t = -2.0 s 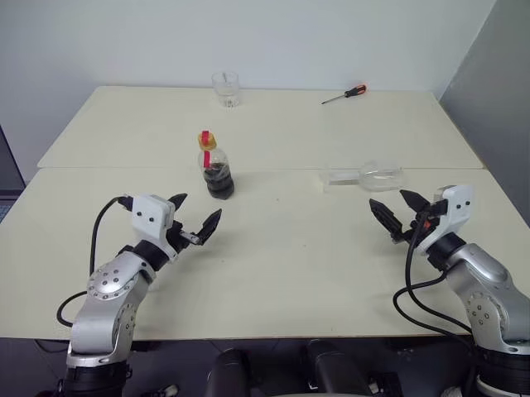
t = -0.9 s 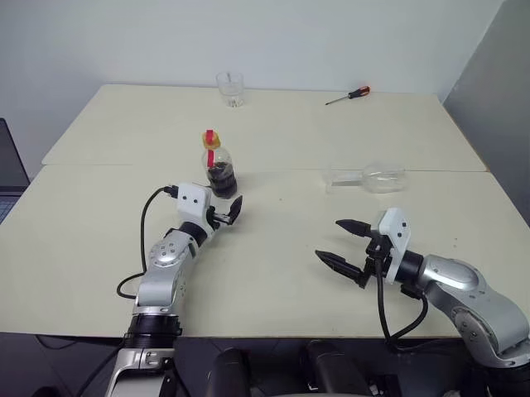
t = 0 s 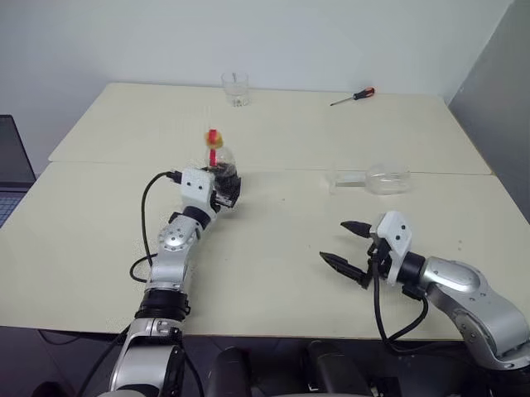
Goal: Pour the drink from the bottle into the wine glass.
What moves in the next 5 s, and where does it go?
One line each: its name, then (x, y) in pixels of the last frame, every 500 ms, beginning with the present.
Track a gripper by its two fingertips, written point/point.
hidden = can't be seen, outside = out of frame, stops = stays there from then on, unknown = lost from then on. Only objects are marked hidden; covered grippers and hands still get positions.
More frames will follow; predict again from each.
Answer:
plastic bottle of dark drink: (222, 166) (223, 165) (232, 165) (239, 166) (306, 197) (311, 204) (312, 203) (313, 207) (313, 211) (313, 212) (308, 208)
yellow bottle cap with red tape: (214, 138) (216, 137) (228, 140) (234, 140) (310, 164) (320, 173) (320, 172) (320, 175) (320, 178) (320, 179) (314, 174)
left gripper: (211, 172)/(240, 177) (212, 169)/(239, 173) (222, 160)/(255, 165) (229, 164)/(254, 169) (301, 189)/(323, 202) (306, 195)/(326, 208) (307, 194)/(327, 207) (309, 198)/(328, 211) (312, 202)/(329, 216) (314, 203)/(330, 217) (312, 200)/(325, 215)
right gripper: (320, 252)/(340, 223) (323, 251)/(344, 222) (330, 246)/(352, 220) (342, 194)/(373, 171) (308, 167)/(340, 146) (301, 171)/(330, 154) (308, 174)/(326, 163) (311, 179)/(324, 161) (314, 185)/(322, 159) (321, 181)/(337, 148) (334, 175)/(361, 149)

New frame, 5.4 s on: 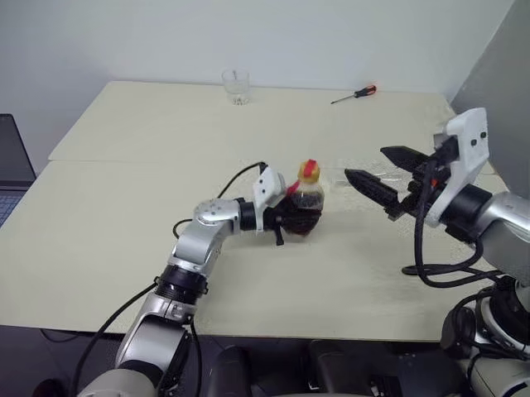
plastic bottle of dark drink: (304, 204) (308, 210) (308, 212) (311, 212) (311, 212) (312, 211) (316, 213) (306, 220) (306, 210) (315, 206) (325, 202)
yellow bottle cap with red tape: (309, 170) (311, 177) (317, 180) (320, 180) (321, 179) (322, 179) (325, 184) (316, 192) (314, 181) (323, 175) (333, 169)
left gripper: (311, 198)/(321, 214) (316, 204)/(325, 221) (316, 206)/(327, 222) (317, 206)/(329, 222) (317, 206)/(329, 221) (318, 206)/(329, 221) (320, 208)/(333, 223) (311, 213)/(322, 228) (311, 204)/(323, 220) (319, 200)/(333, 215) (328, 195)/(343, 211)
right gripper: (344, 170)/(380, 149) (314, 166)/(351, 151) (300, 188)/(336, 173) (303, 185)/(340, 173) (306, 178)/(336, 169) (310, 179)/(327, 171) (317, 189)/(326, 173) (314, 199)/(311, 181) (327, 188)/(320, 156) (322, 173)/(331, 149) (316, 158)/(341, 142)

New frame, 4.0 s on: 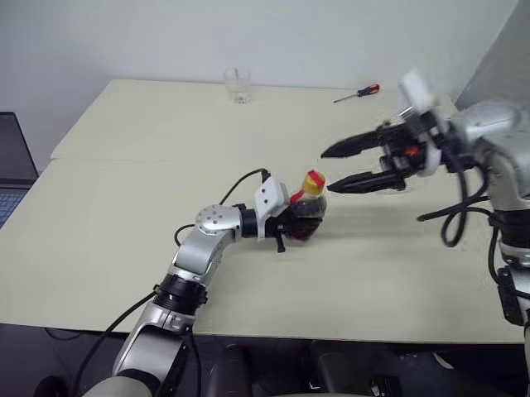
plastic bottle of dark drink: (306, 210) (315, 206) (325, 202) (333, 199) (330, 200) (327, 199) stops
yellow bottle cap with red tape: (314, 181) (323, 175) (333, 169) (340, 165) (339, 166) (335, 167) (333, 166) stops
left gripper: (311, 204)/(323, 220) (319, 200)/(333, 215) (328, 195)/(343, 211) (335, 192)/(350, 207) (333, 192)/(348, 206) (330, 192)/(345, 207) (328, 191)/(344, 205) stops
right gripper: (327, 188)/(320, 156) (322, 173)/(331, 149) (316, 158)/(341, 142) (311, 144)/(349, 134) (312, 147)/(350, 134) (302, 151)/(340, 137) (301, 153)/(338, 142) (303, 150)/(340, 140) (322, 162)/(358, 147) (306, 169)/(341, 151) (300, 154)/(336, 139)

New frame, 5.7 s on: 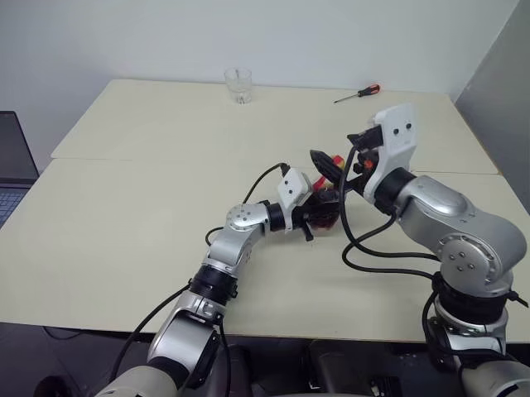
yellow bottle cap with red tape: (335, 165) (332, 165) (328, 167) (323, 169) (325, 166) (328, 165) stops
left gripper: (329, 191)/(344, 206) (325, 192)/(341, 206) (321, 192)/(338, 206) (317, 193)/(335, 207) (319, 190)/(336, 205) stops
right gripper: (311, 151)/(347, 136) (319, 165)/(355, 145) (327, 178)/(361, 155) (335, 192)/(368, 165) (327, 181)/(360, 157) (314, 166)/(350, 146) (302, 151)/(340, 135) (304, 151)/(341, 137) (308, 154)/(345, 141) (312, 162)/(347, 148) (316, 170)/(349, 155)

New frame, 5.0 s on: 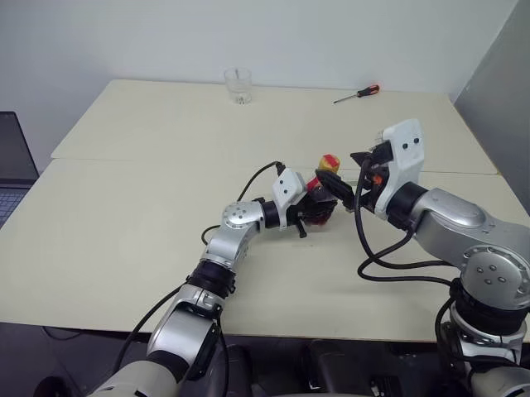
plastic bottle of dark drink: (320, 195) (318, 195) (318, 195) (316, 195) (311, 196) (309, 195) (299, 191) (242, 172) (191, 170) (180, 174) (181, 174)
yellow bottle cap with red tape: (329, 164) (327, 163) (327, 163) (339, 164) (403, 175) (434, 235) (414, 239) hidden hidden hidden hidden
left gripper: (321, 188)/(337, 202) (320, 188)/(336, 202) (319, 188)/(335, 202) (317, 188)/(333, 202) (310, 188)/(327, 201) (307, 187)/(325, 200) (295, 183)/(314, 195) (232, 168)/(257, 174) (179, 168)/(206, 171) (169, 172)/(199, 174) (168, 187)/(204, 189)
right gripper: (316, 170)/(349, 155) (313, 169)/(342, 155) (312, 166)/(336, 155) (327, 165)/(346, 157) (392, 174)/(410, 170) (428, 229)/(448, 226) (396, 220)/(433, 214) (297, 222)/(321, 197) (268, 216)/(290, 191) (265, 193)/(289, 172) (267, 190)/(291, 170)

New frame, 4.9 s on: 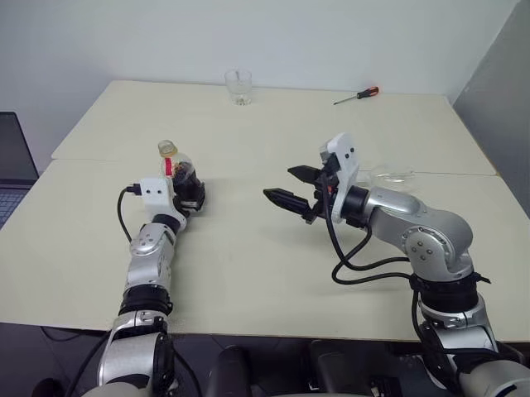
clear wine glass: (373, 179) (373, 179) (373, 179) (373, 179) (373, 179) (372, 176) (329, 154) (284, 151) (267, 162) (274, 170) (276, 175)
left gripper: (168, 180)/(203, 183) (168, 214)/(206, 216) (254, 202)/(278, 226) (267, 203)/(288, 231) (266, 205)/(287, 232) (265, 206)/(287, 233) (256, 210)/(279, 236) (240, 217)/(266, 238) (233, 219)/(259, 240) (230, 216)/(258, 237) (226, 209)/(253, 231)
right gripper: (263, 190)/(287, 170) (281, 191)/(304, 173) (321, 177)/(339, 188) (344, 159)/(354, 184) (345, 159)/(352, 186) (346, 168)/(351, 182) (313, 168)/(321, 169) (276, 176)/(286, 172) (262, 187)/(273, 184) (268, 197)/(280, 193) (271, 209)/(293, 198)

